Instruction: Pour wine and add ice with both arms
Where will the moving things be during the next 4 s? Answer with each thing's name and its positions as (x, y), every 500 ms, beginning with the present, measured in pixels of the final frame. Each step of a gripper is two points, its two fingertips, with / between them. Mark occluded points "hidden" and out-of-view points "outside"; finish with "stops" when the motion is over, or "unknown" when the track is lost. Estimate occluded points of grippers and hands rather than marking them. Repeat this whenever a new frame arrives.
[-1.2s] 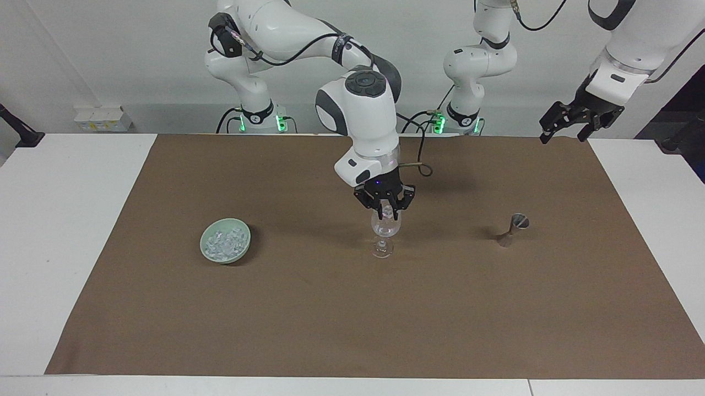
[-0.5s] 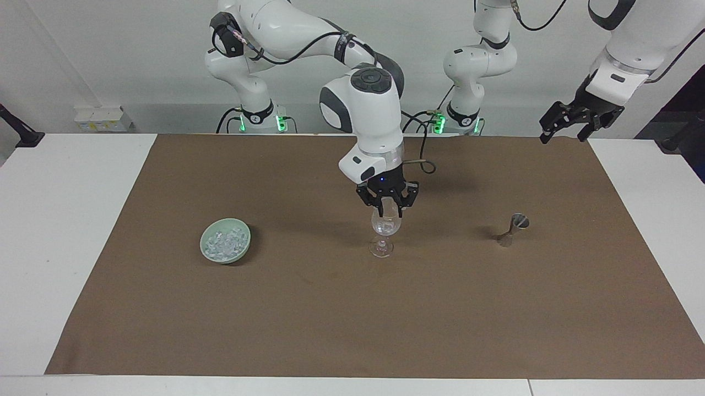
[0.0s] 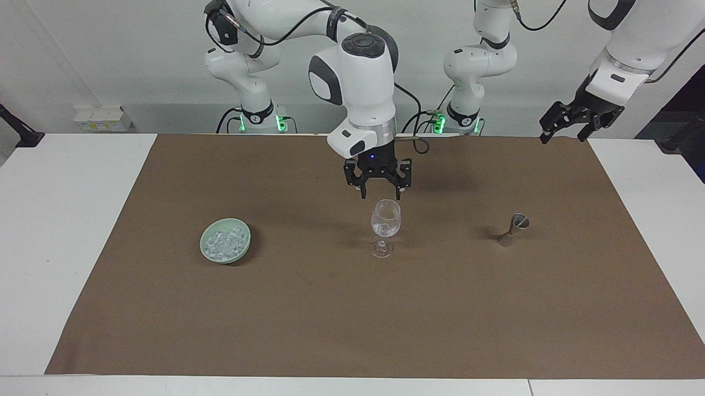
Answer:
robot's right gripper: (366, 197)/(396, 198) (315, 198)/(353, 201) (260, 195)/(298, 197) (228, 196)/(266, 198) (212, 172)/(251, 174) (203, 170)/(242, 171) (195, 156)/(235, 157) (169, 155)/(209, 156) (170, 147)/(210, 149)

